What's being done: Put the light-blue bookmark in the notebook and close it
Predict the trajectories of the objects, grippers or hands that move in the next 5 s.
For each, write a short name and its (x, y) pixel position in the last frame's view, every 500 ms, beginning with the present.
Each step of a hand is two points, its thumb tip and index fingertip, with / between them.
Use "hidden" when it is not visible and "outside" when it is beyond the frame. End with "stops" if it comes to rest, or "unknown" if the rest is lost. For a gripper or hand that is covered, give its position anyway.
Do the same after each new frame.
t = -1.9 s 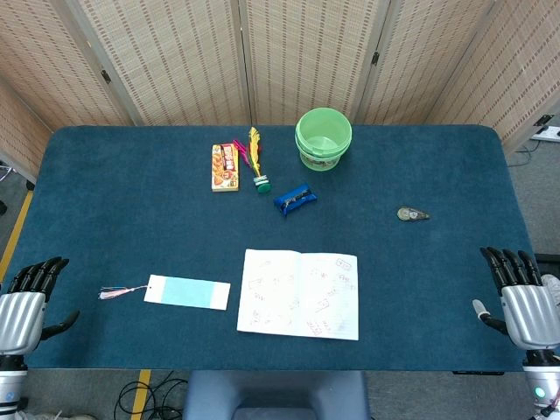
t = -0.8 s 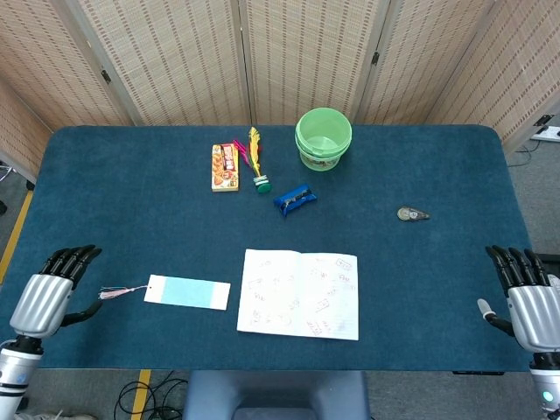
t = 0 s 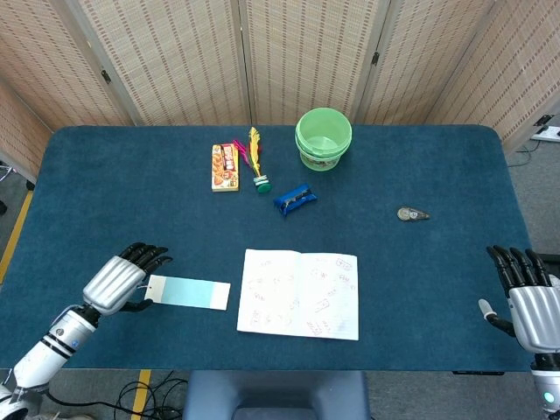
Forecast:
light-blue bookmark with tassel: (187, 292) (187, 292) (187, 292) (187, 292) (187, 292) (188, 292) (190, 291) (194, 286) (222, 282) (255, 262) (280, 257)
left robot hand: (152, 301)/(172, 259) (172, 308)/(196, 270) (178, 312)/(200, 276) (181, 311)/(201, 276) (183, 310)/(203, 276) (186, 309)/(204, 276) (188, 306)/(205, 275) (190, 300)/(208, 270) (214, 296)/(238, 269) (248, 275)/(275, 249) (272, 270)/(299, 245)
right robot hand: (481, 301)/(487, 248) (483, 302)/(489, 249) (482, 302)/(488, 249) (486, 302)/(493, 249) (489, 303)/(497, 250) (490, 304)/(499, 250) (492, 303)/(501, 251) stops

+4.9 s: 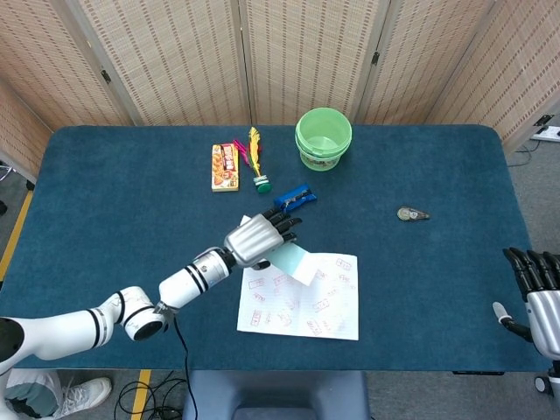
light-blue bookmark with tassel: (277, 250) (293, 283) (301, 290) (308, 294) stops
left robot hand: (270, 263)/(296, 237) (283, 296)/(313, 276) (293, 299)/(323, 281) (301, 300)/(333, 281) (283, 285)/(317, 248) (208, 250)/(216, 198) (149, 265)/(144, 211) (114, 285)/(101, 231) (96, 296)/(81, 241) (92, 299)/(75, 245) (90, 300)/(74, 247)
right robot hand: (495, 304)/(504, 249) (496, 304)/(505, 251) (502, 307)/(513, 253) (508, 309)/(519, 255) (503, 308)/(511, 256) (469, 307)/(459, 266) (423, 309)/(401, 278) (361, 311)/(332, 285) (302, 306)/(269, 284) (286, 297)/(253, 274) (282, 291)/(251, 268)

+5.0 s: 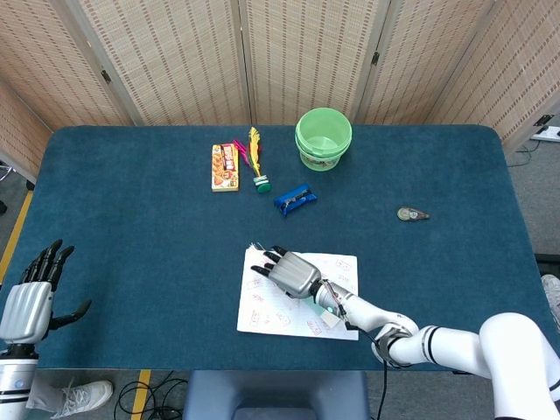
light-blue bookmark with tassel: (309, 290) (318, 288) (316, 288) (317, 288) (321, 287) (321, 286) (321, 286) (320, 287) (315, 289) stops
left robot hand: (90, 300)/(74, 247) (95, 302)/(78, 249) (94, 302)/(77, 249) (93, 303)/(77, 250) (94, 304)/(78, 250) (99, 304)/(84, 250) (106, 305)/(92, 251) (106, 306)/(92, 253) (104, 307)/(91, 253) (103, 307)/(89, 254) (100, 308)/(84, 254)
right robot hand: (282, 291)/(251, 268) (302, 277)/(272, 252) (297, 281)/(266, 257) (296, 282)/(266, 258) (307, 278)/(277, 252) (330, 288)/(301, 260) (354, 308)/(326, 279) (353, 315)/(325, 286) (344, 323)/(315, 296) (336, 315)/(306, 289) (326, 290)/(298, 263)

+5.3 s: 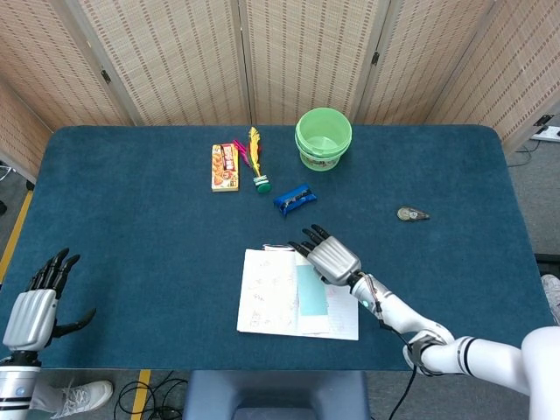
left robot hand: (95, 309)/(80, 255) (94, 310)/(78, 256) (93, 310)/(78, 256) (96, 308)/(82, 255) (120, 304)/(120, 256) (179, 309)/(199, 277) (209, 319)/(236, 293) (221, 326)/(250, 301) (233, 329)/(265, 301) (238, 330)/(273, 301) (244, 328)/(274, 301)
right robot hand: (316, 270)/(289, 242) (314, 267)/(289, 239) (319, 271)/(295, 243) (328, 267)/(303, 237) (367, 274)/(342, 234) (433, 295)/(418, 248) (451, 310)/(439, 258) (449, 310)/(438, 258) (453, 310)/(443, 258) (457, 311)/(448, 258) (462, 310)/(455, 257)

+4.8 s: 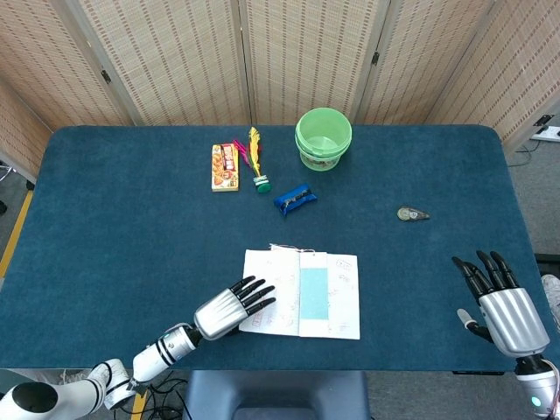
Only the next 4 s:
light-blue bookmark with tassel: (314, 294) (317, 293) (319, 291) (298, 299) (277, 301) (283, 306) (283, 306) hidden hidden
white and yellow notebook: (300, 294) (305, 292) (309, 291) (291, 296) (276, 297) (289, 304) (296, 306) stops
left robot hand: (240, 329)/(276, 299) (250, 325)/(272, 303) (263, 318)/(274, 308) (244, 311)/(250, 302) (227, 310)/(234, 302) (253, 327)/(264, 319) (265, 329)/(290, 316) (266, 317)/(294, 286) (193, 283)/(200, 235)
right robot hand: (460, 311)/(452, 257) (463, 310)/(458, 256) (466, 309)/(462, 255) (454, 306)/(446, 254) (447, 305)/(438, 255) (458, 309)/(452, 256) (465, 311)/(461, 257) (466, 308)/(463, 255) (468, 305)/(464, 254)

